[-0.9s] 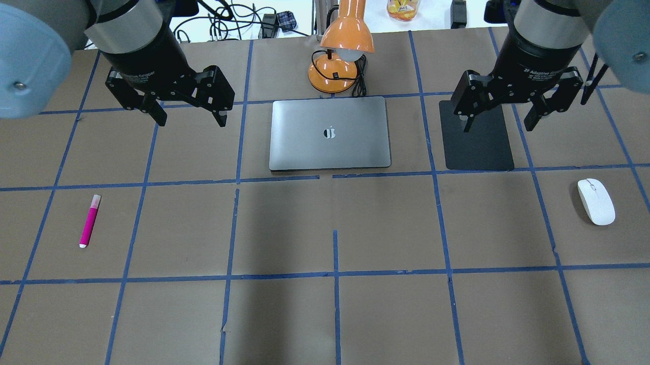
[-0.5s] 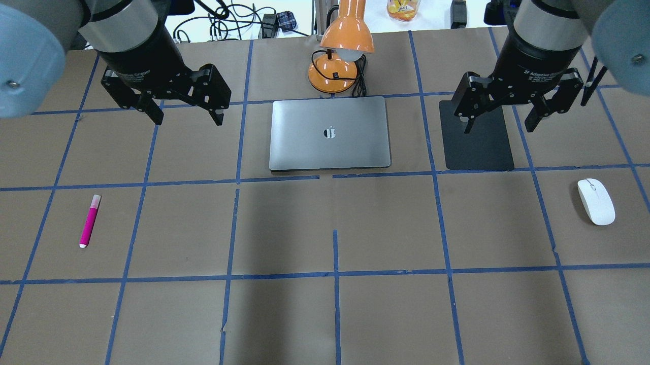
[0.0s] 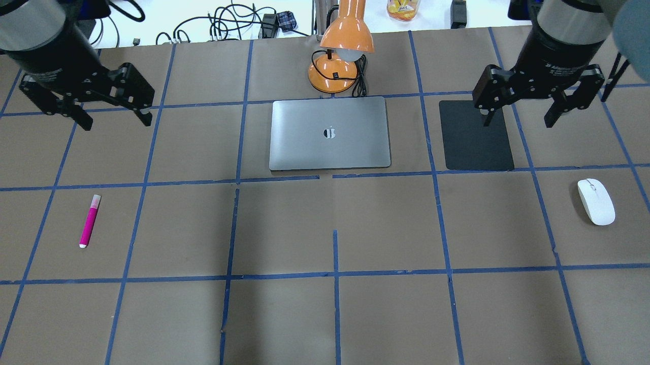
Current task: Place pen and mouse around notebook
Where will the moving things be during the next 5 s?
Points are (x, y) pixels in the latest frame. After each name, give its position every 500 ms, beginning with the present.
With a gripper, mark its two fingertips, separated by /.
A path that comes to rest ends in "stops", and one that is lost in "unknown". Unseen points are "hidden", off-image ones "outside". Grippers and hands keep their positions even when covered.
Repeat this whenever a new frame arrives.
pink marker pen: (89, 221) (89, 221) (89, 221) (89, 221) (90, 221) (93, 219) (96, 217) (127, 208) (212, 204) (290, 214) (323, 219)
white computer mouse: (596, 202) (596, 202) (596, 202) (596, 202) (596, 202) (596, 202) (596, 202) (596, 202) (600, 200) (602, 183) (557, 149)
robot's left gripper: (94, 127)/(148, 123) (37, 152)/(83, 150) (44, 189)/(82, 193) (67, 214)/(101, 217) (72, 221)/(104, 221) (85, 224)/(101, 224) (90, 224)/(97, 223) (130, 214)/(136, 210) (215, 210)/(220, 205) (293, 220)/(295, 213) (327, 224)/(328, 217)
robot's right gripper: (487, 123)/(545, 124) (569, 120)/(623, 122) (587, 144)/(633, 144) (581, 167)/(623, 166) (587, 180)/(628, 179) (578, 190)/(615, 188) (576, 202)/(613, 201) (576, 205)/(611, 203) (587, 207)/(612, 206) (588, 189)/(614, 187) (542, 152)/(567, 150)

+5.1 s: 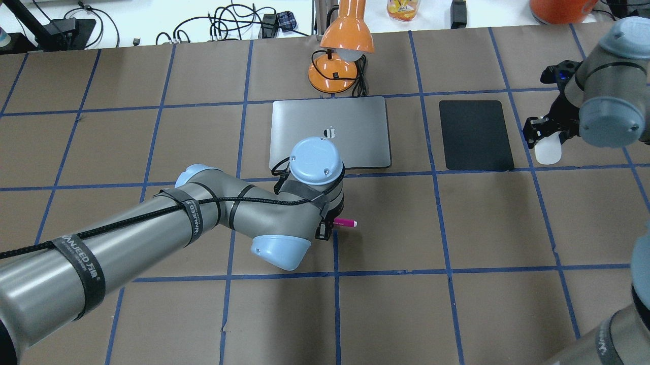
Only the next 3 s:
white computer mouse: (546, 142) (503, 126) (484, 125) (480, 126) stops
robot's left gripper: (329, 225)/(330, 218) (330, 233)/(333, 213) (311, 223)/(331, 190) (252, 194)/(296, 176) (168, 168)/(221, 163) (140, 152)/(193, 151) (136, 132)/(189, 130)
robot's right gripper: (530, 146)/(555, 144) (484, 128)/(507, 128) (469, 129)/(491, 130) (466, 130)/(488, 130) (463, 123)/(497, 123) (474, 112)/(514, 112) (490, 120)/(540, 121)

